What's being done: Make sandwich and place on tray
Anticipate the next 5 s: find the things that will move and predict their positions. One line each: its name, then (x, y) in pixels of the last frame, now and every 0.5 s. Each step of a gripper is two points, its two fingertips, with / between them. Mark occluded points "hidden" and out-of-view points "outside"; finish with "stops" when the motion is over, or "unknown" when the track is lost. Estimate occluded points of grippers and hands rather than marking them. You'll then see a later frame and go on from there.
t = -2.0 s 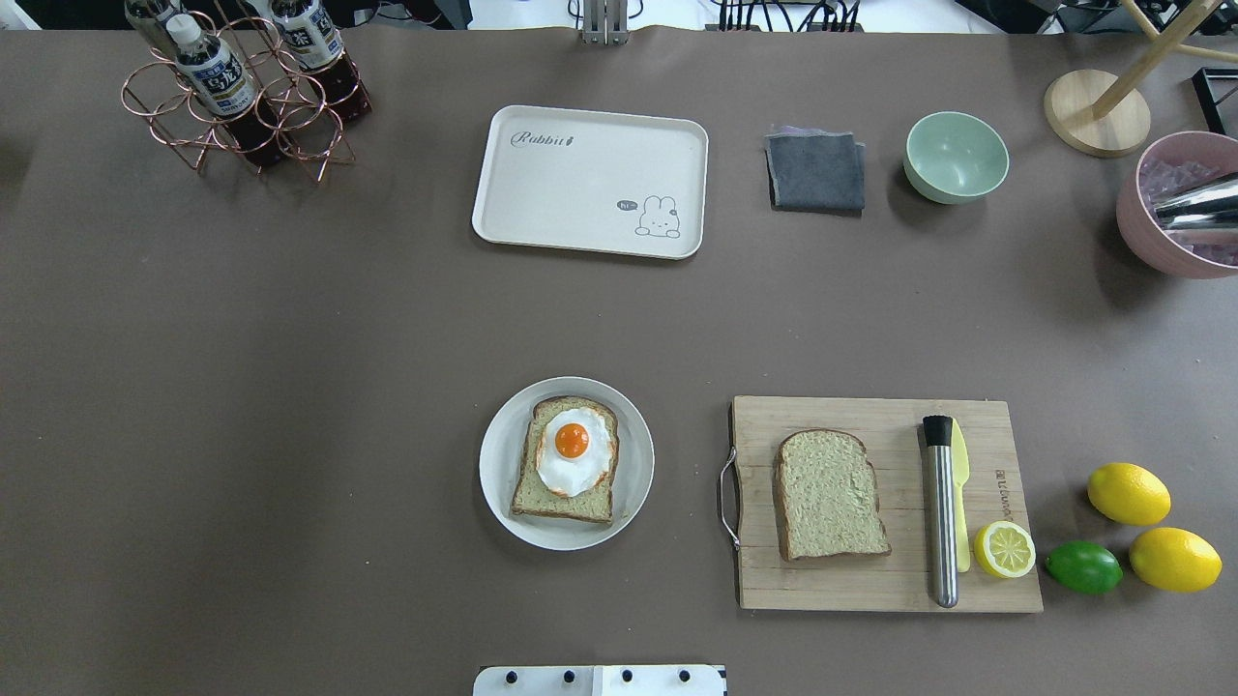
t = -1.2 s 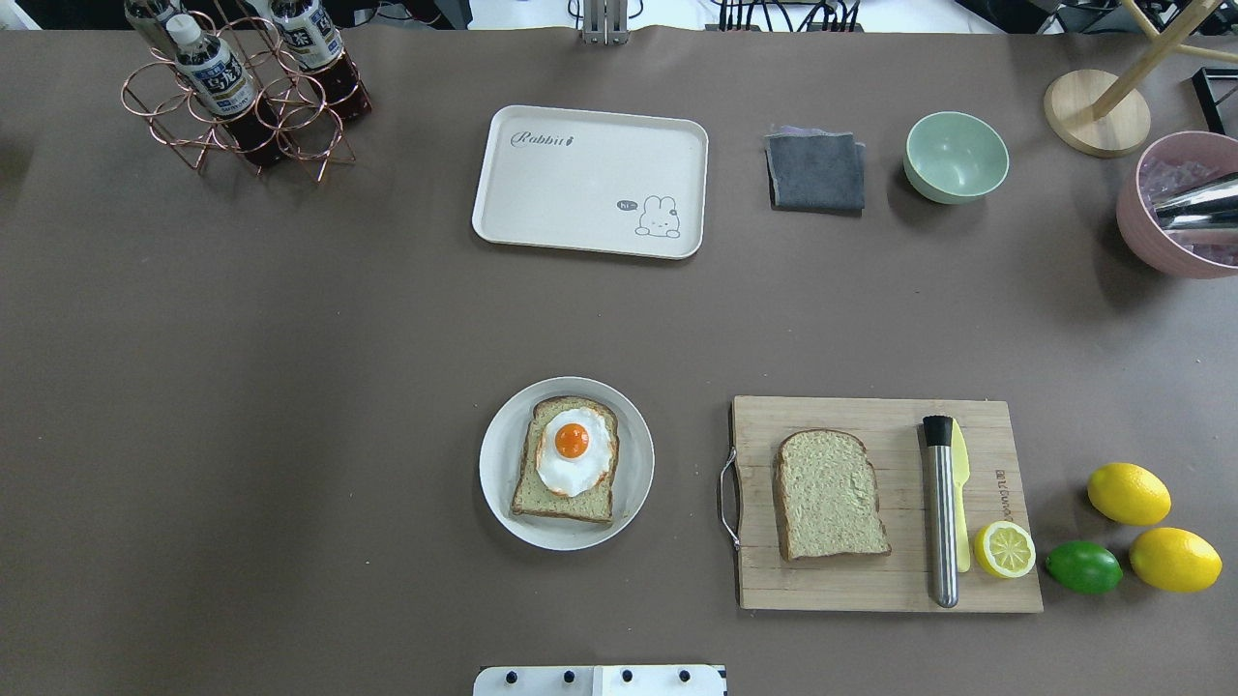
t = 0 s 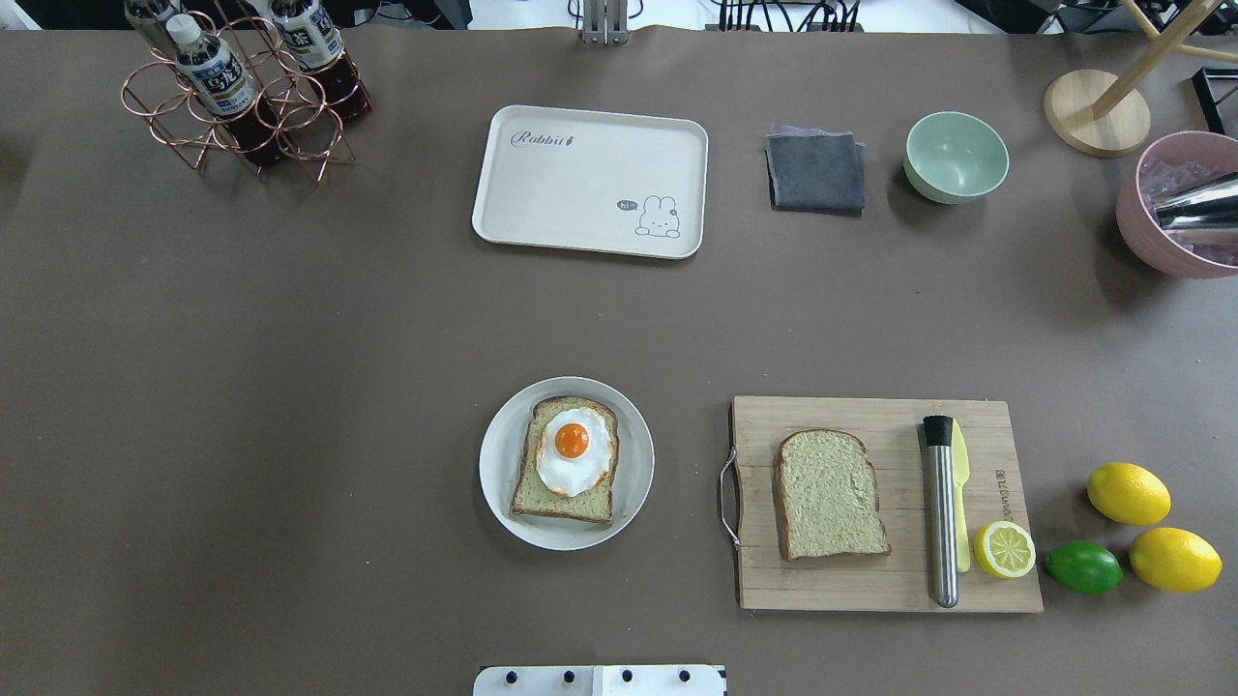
robot's right gripper: outside outside (1224, 347)/outside (1062, 372)/(1129, 371) (948, 410)/(1014, 412) (862, 444)/(926, 447) (829, 475)/(885, 476) (830, 486)/(884, 486) (839, 488)/(885, 488) (852, 489)/(870, 489) (847, 486)/(850, 486)

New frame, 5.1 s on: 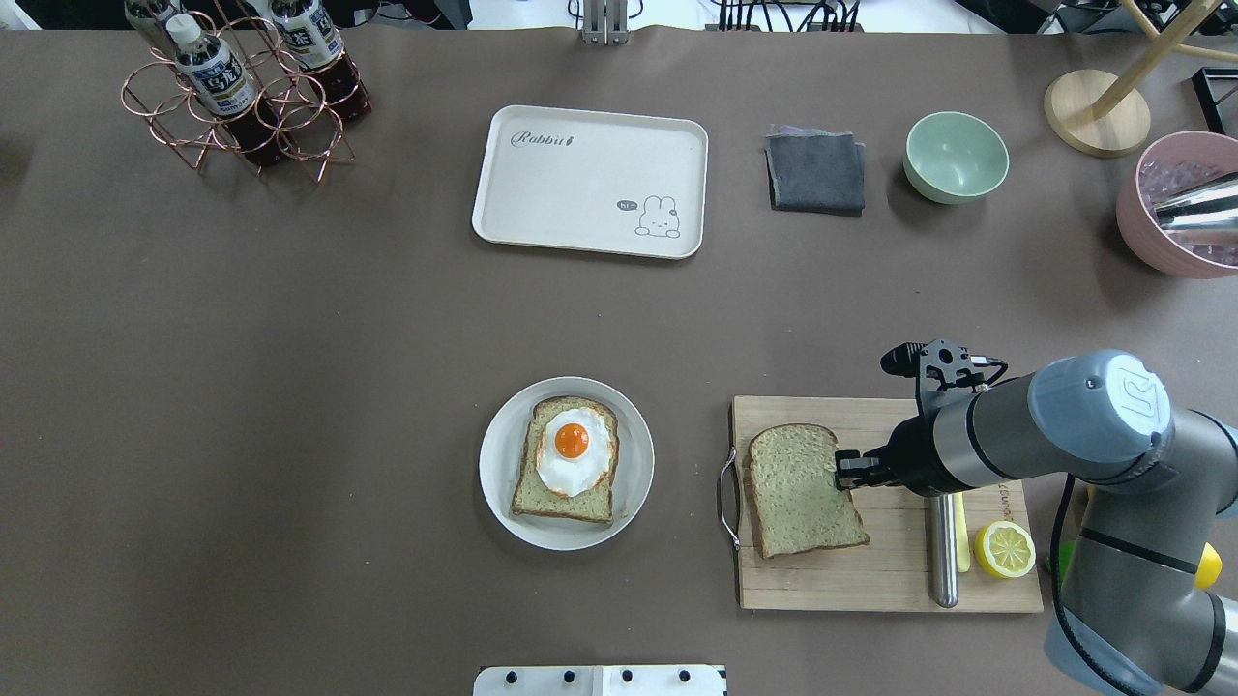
plain bread slice: (803, 491) (745, 451) (668, 437) (596, 448) (573, 453) (562, 454) stops
robot's left gripper: outside outside outside outside outside outside outside outside outside (108, 304)/(187, 290) (301, 373)/(375, 364)
robot's right gripper: (840, 479)/(843, 479) (783, 441)/(785, 441) (702, 423)/(705, 424) (636, 439)/(638, 440) (607, 444)/(609, 444) (602, 446)/(605, 446) (598, 446)/(601, 446) (590, 441)/(611, 447) (587, 411)/(656, 432) (695, 342)/(760, 364) (829, 294)/(892, 315)

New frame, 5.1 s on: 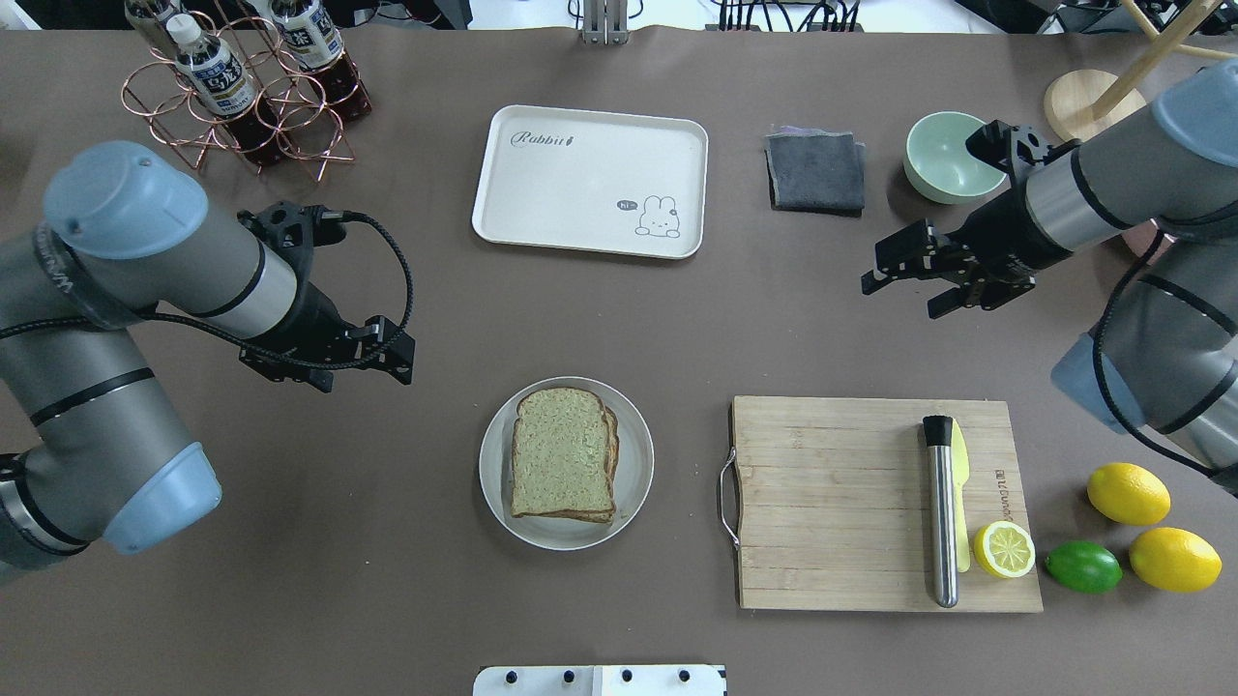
plain bread slice: (561, 452) (561, 452) (561, 452) (561, 452) (561, 452) (561, 452) (561, 452) (561, 452) (564, 457) (572, 455) (571, 406)
round white plate: (567, 464) (567, 464) (567, 464) (567, 464) (567, 464) (567, 464) (567, 464) (567, 464) (569, 466) (574, 461) (572, 412)
bread slice with fried egg: (567, 460) (567, 460) (567, 460) (567, 460) (567, 460) (567, 460) (567, 460) (567, 460) (569, 463) (575, 459) (574, 410)
robot's left gripper: (326, 383)/(400, 375) (388, 413)/(453, 407) (426, 435)/(485, 432) (435, 447)/(490, 445) (451, 461)/(502, 461) (460, 463)/(502, 463) (466, 469)/(502, 469) (468, 472)/(500, 472) (483, 480)/(494, 479) (495, 471)/(497, 471) (491, 424)/(493, 424)
robot's right gripper: (859, 290)/(920, 311) (976, 318)/(1036, 331) (1067, 343)/(1127, 344) (1135, 332)/(1207, 323) (1177, 317)/outside (1179, 313)/outside (1177, 308)/outside (1179, 308)/outside stops

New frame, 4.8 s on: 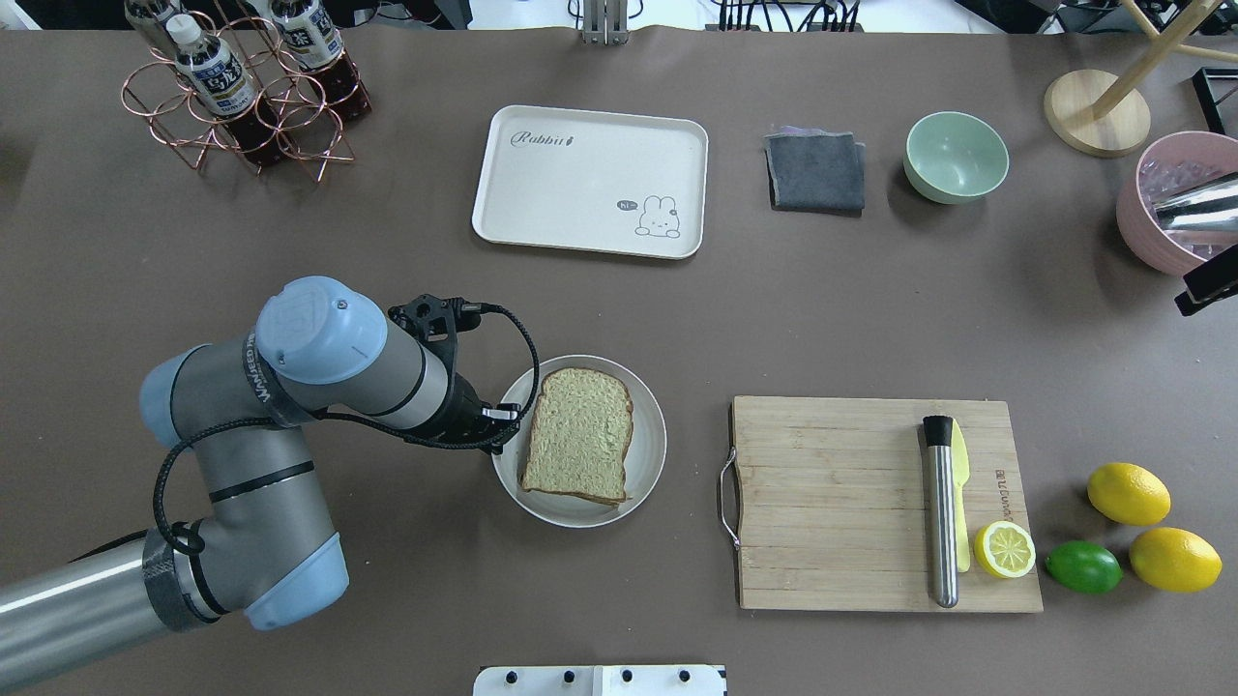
plain bread slice: (578, 435) (569, 342) (574, 225) (579, 161) (582, 142) (586, 149) (581, 160) stops
round white plate: (578, 441) (570, 349) (574, 234) (577, 169) (580, 149) (584, 157) (582, 166) stops
bread slice with fried egg: (580, 439) (572, 347) (576, 232) (581, 169) (584, 149) (588, 155) stops
robot's left gripper: (497, 448)/(499, 448) (484, 369)/(486, 368) (495, 252)/(497, 251) (503, 181)/(505, 180) (506, 167)/(508, 166) (513, 176)/(515, 176) (512, 175)/(520, 173) (460, 189)/(507, 176) (319, 215)/(378, 213) (96, 221)/(176, 237) outside

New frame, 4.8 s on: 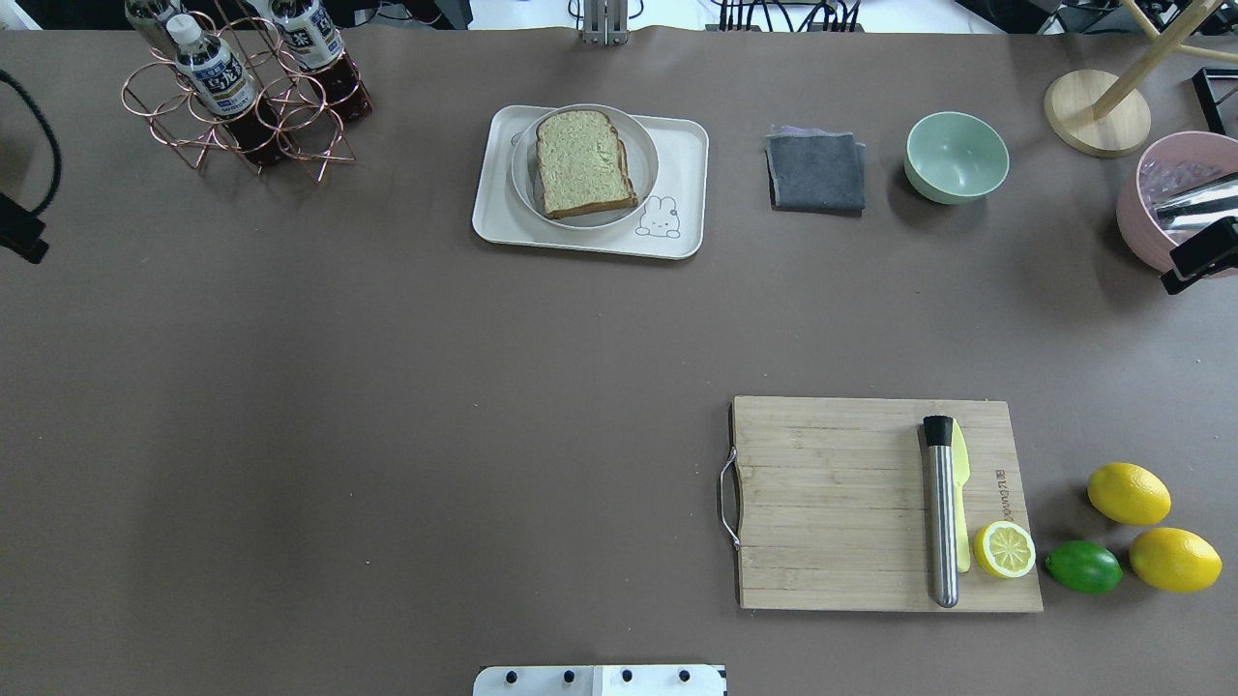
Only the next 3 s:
robot's left gripper: outside/(27, 256) outside outside outside outside outside outside
robot's right gripper: (1173, 287)/outside (1236, 300)/outside outside outside outside stops

